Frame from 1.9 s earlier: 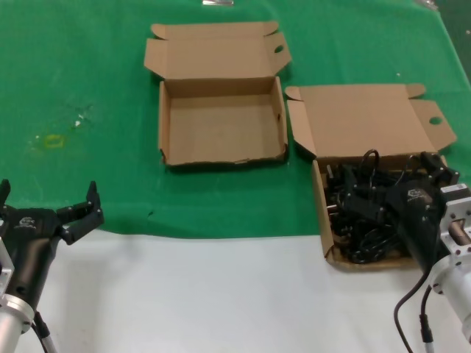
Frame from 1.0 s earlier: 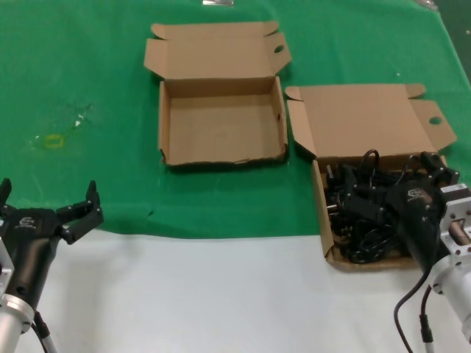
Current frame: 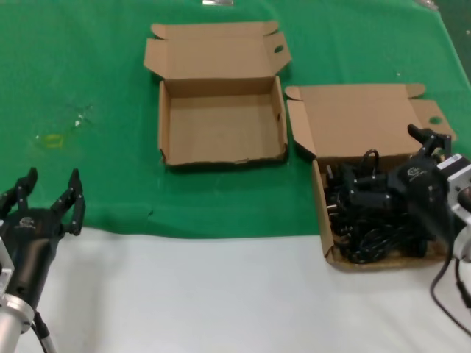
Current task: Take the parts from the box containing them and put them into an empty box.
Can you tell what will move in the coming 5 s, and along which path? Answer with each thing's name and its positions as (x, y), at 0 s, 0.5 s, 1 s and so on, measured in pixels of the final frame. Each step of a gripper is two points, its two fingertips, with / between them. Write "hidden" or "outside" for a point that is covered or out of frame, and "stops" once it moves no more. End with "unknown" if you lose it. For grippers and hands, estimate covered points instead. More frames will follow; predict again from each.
bundled black power cord: (383, 191) (383, 191) (383, 191) (383, 191) (383, 191) (383, 191) (383, 192) (383, 193) (373, 169) (363, 146) (293, 117)
robot's left gripper: (27, 178)/(72, 177) (41, 175)/(60, 175) (47, 174)/(54, 174) stops
robot's right gripper: (345, 167)/(409, 130) (353, 184)/(393, 122) (394, 235)/(390, 159) (407, 216)/(386, 146) (395, 211)/(372, 146) (389, 209)/(369, 151) (391, 212)/(376, 171) (385, 204)/(378, 186) (391, 197)/(387, 186) (359, 156)/(357, 145) (289, 126)/(288, 115)

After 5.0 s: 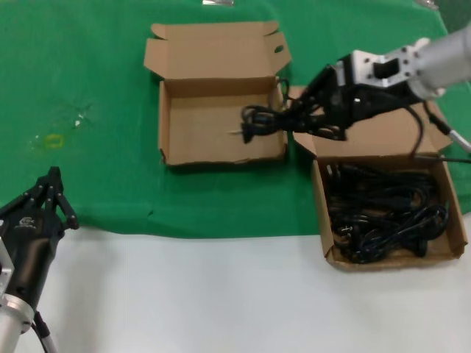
bundled black power cord: (293, 117) (241, 110) (232, 112) (234, 107) (233, 113) (231, 119) (230, 124) stops
robot's left gripper: (48, 174)/(53, 174) (48, 174)/(53, 174) (48, 174)/(53, 174) (48, 174)/(53, 174) (48, 174)/(53, 174) (48, 174)/(53, 174) (46, 175)/(55, 174) (34, 176)/(66, 176) (17, 181)/(79, 180) (6, 186)/(87, 184) (3, 187)/(89, 185)
robot's right gripper: (289, 126)/(288, 115) (238, 119)/(237, 108) (226, 121)/(226, 111) (227, 117)/(227, 107) (225, 117)/(225, 104) (226, 122)/(226, 98) (229, 134)/(228, 86) (230, 142)/(230, 81) (201, 178)/(213, 114) (186, 195)/(218, 138) (208, 191)/(256, 146)

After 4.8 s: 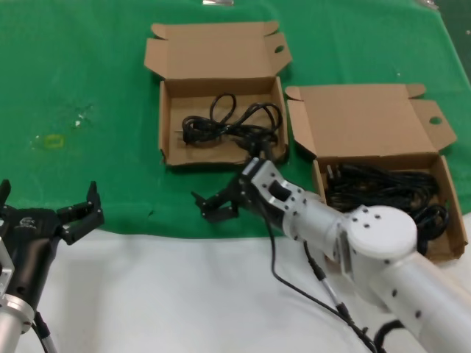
robot's right gripper: (195, 194)/(237, 144) (239, 185)/(294, 150) (311, 176)/(377, 155) (350, 172)/(422, 158) stops

